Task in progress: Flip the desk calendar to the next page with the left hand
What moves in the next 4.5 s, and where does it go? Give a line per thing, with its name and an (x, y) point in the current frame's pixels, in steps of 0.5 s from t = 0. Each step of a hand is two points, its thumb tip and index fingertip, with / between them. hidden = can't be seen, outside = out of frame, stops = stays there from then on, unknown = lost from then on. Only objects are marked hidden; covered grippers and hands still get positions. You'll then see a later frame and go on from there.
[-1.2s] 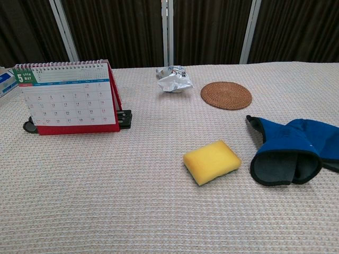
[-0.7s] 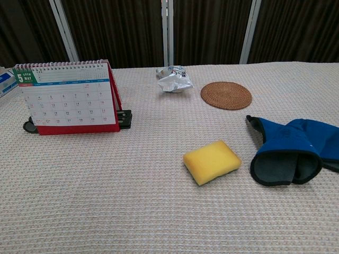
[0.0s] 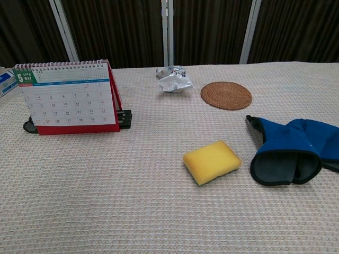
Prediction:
red desk calendar: (69, 98) (69, 98) (69, 98) (74, 97) stops
left robot hand: outside (0, 148)/(8, 112) (7, 158)/(28, 119) (26, 152)/(45, 116) (42, 136)/(66, 102) (35, 84)/(50, 41) (35, 79)/(47, 30) (38, 106)/(55, 54) (34, 102)/(49, 48) (29, 83)/(38, 24)

